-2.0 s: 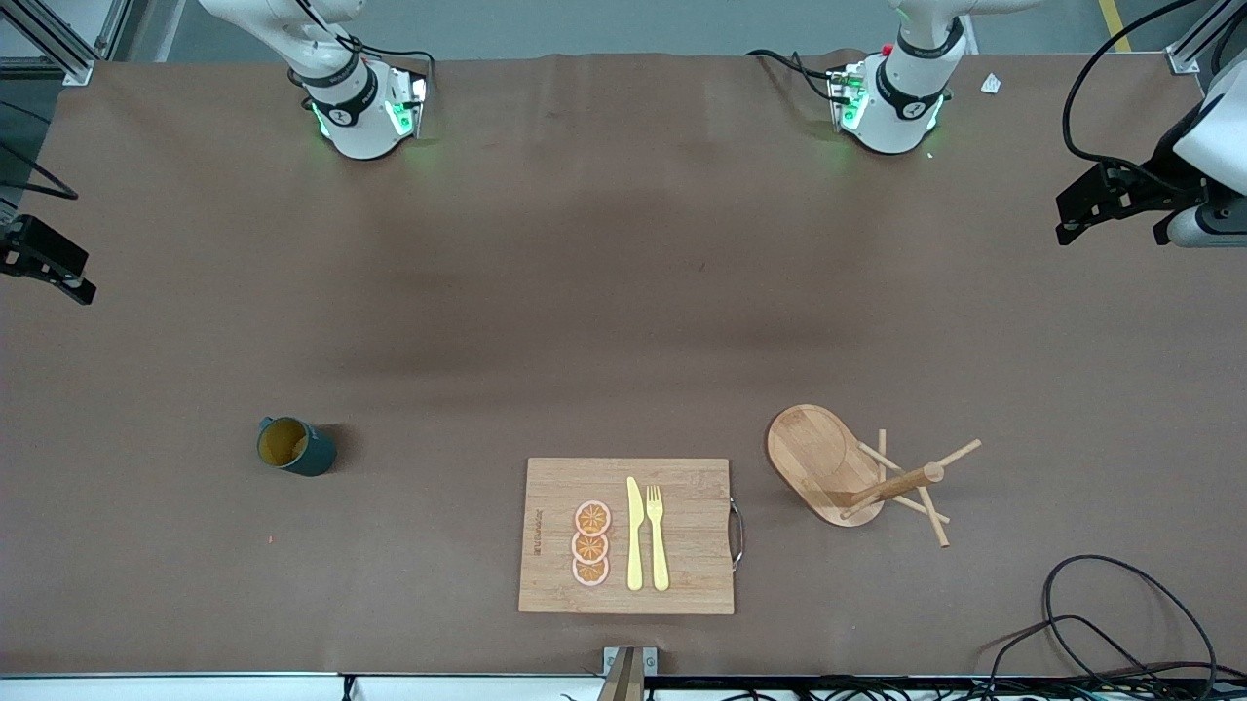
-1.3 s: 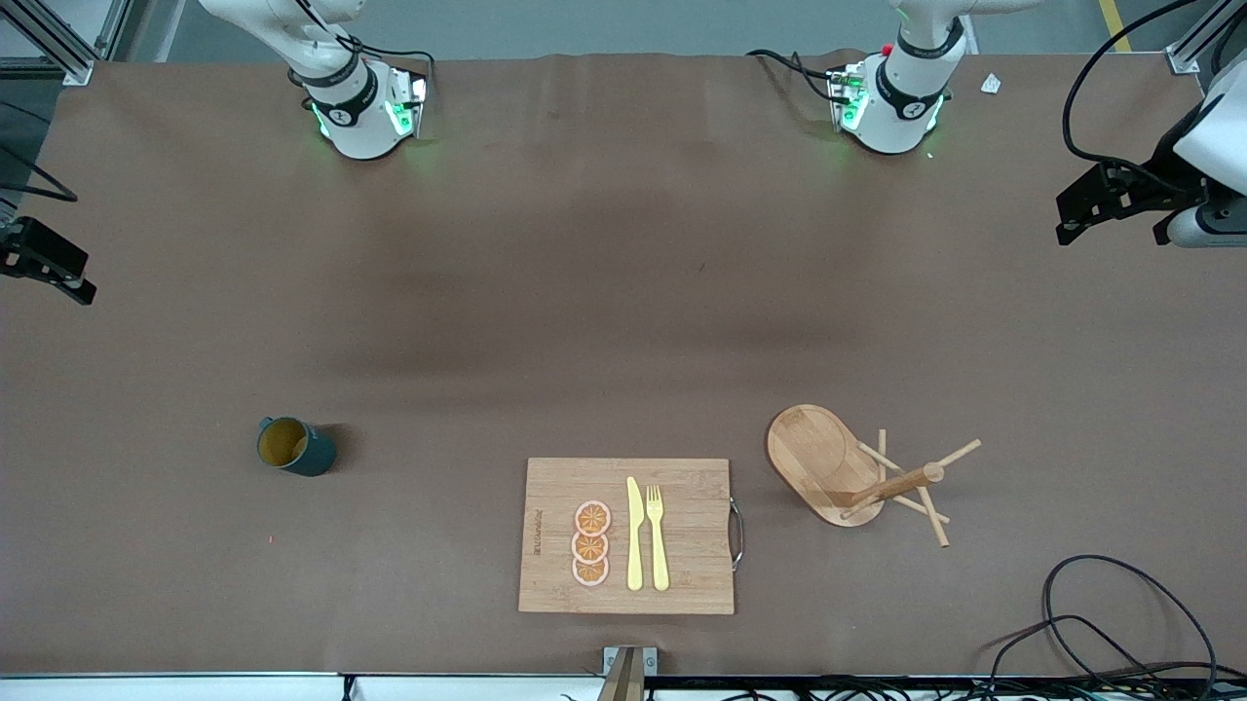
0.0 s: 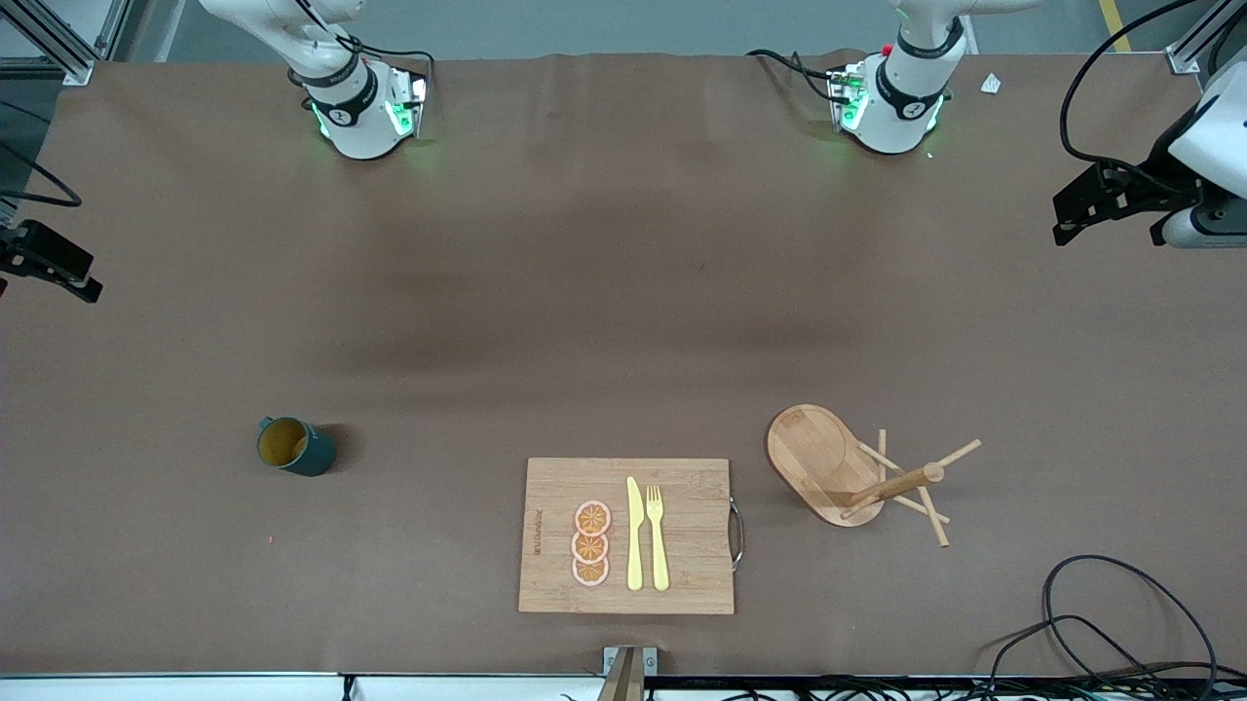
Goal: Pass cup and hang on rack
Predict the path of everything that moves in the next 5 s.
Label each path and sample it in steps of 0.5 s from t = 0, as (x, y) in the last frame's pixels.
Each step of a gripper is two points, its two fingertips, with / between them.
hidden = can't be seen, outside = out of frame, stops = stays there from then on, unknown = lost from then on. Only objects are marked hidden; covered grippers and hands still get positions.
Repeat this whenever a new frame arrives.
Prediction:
dark teal cup: (296, 446) (296, 446) (296, 446) (297, 447) (304, 456) (447, 430) (606, 398) (672, 380) (711, 370) stops
robot's left gripper: (1059, 239)/(1148, 239) (1057, 239)/(1146, 240) (1049, 241)/(1137, 242) (1048, 241)/(1137, 242) (1048, 241)/(1137, 242) (1047, 241)/(1136, 242) (1043, 243)/(1131, 244) (1034, 244)/(1120, 247) (988, 261)/(1068, 255) (839, 301)/(912, 288) (715, 338)/(773, 310)
robot's right gripper: (7, 292)/(95, 295) (162, 379)/(233, 377) (255, 441)/(311, 444) (297, 445)/(330, 449) (309, 457)/(312, 457) (426, 437)/(428, 438) (640, 390)/(642, 390) (703, 364)/(716, 368) (613, 422)/(666, 435) (310, 480)/(375, 484) (134, 410)/(207, 414)

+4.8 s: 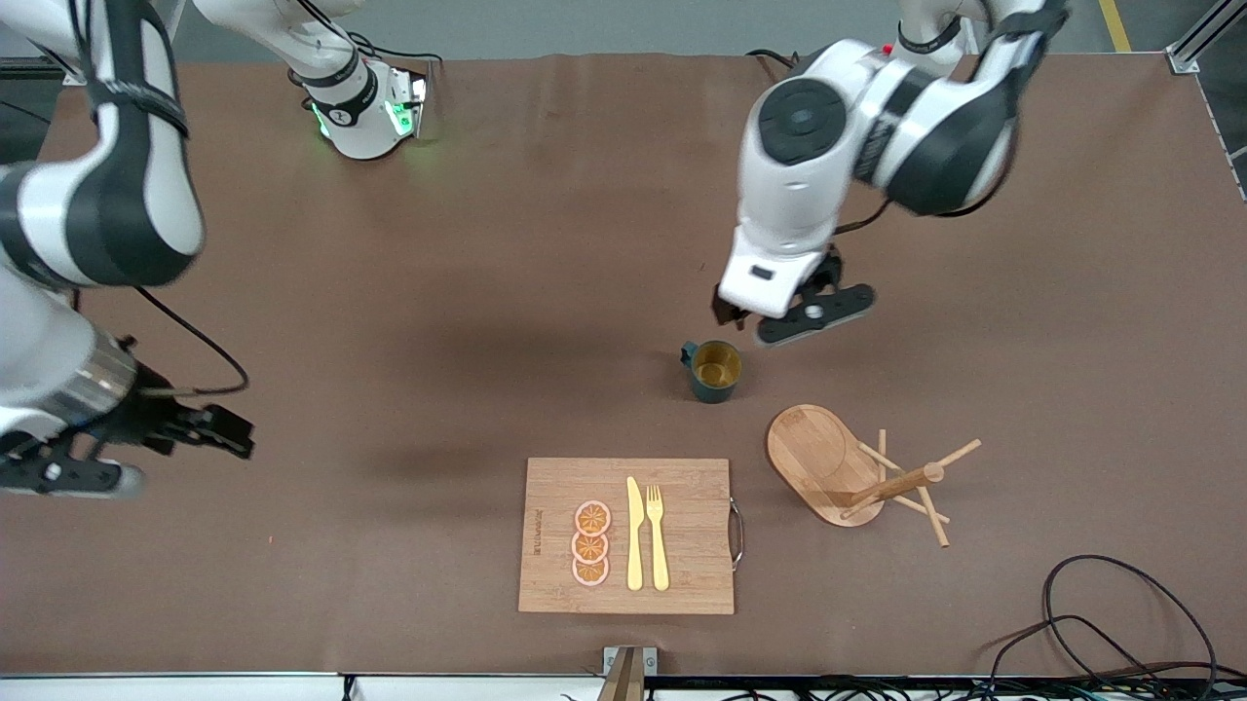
dark teal cup: (711, 370) (711, 370) (711, 370) (711, 370) (711, 370) (711, 371) (710, 385) (721, 410) (745, 419) (773, 421) (806, 425)
robot's left gripper: (740, 323)/(804, 300) (688, 349)/(739, 317) (668, 353)/(709, 314) (664, 356)/(696, 317) (674, 367)/(705, 334) (686, 363)/(699, 349) (681, 371)/(689, 362) (685, 399)/(694, 389) (722, 402)/(731, 391) (766, 409)/(772, 397) (824, 413)/(828, 399)
robot's right gripper: (173, 446)/(244, 450) (106, 353)/(178, 359) (67, 328)/(144, 333) (53, 310)/(133, 316) (44, 303)/(126, 310) stops

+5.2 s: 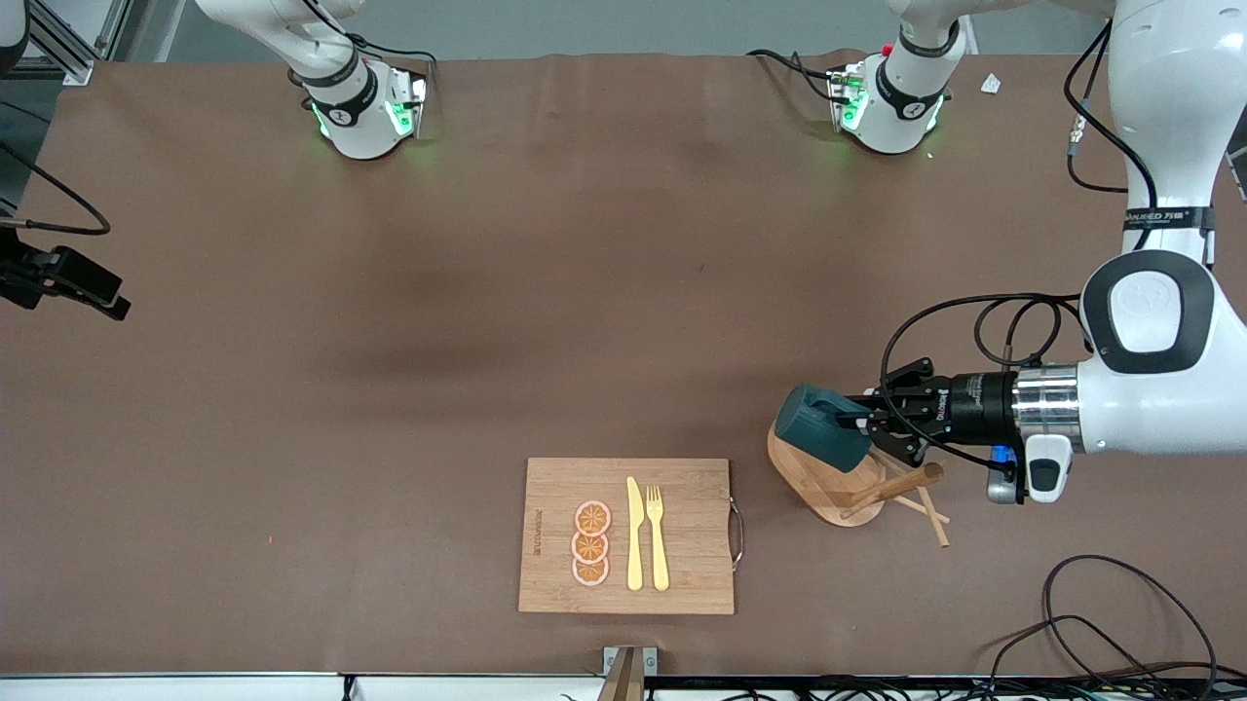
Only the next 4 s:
dark teal cup: (822, 426) (840, 440) (848, 447) (854, 452) stops
robot's left gripper: (838, 419)/(842, 406) (861, 436)/(863, 422) (866, 442)/(868, 428) (872, 449)/(873, 436) (879, 457)/(881, 435) (899, 476)/(901, 414) (909, 420)/(934, 370) (966, 345)/(1029, 317) (1071, 251)/(1161, 248)

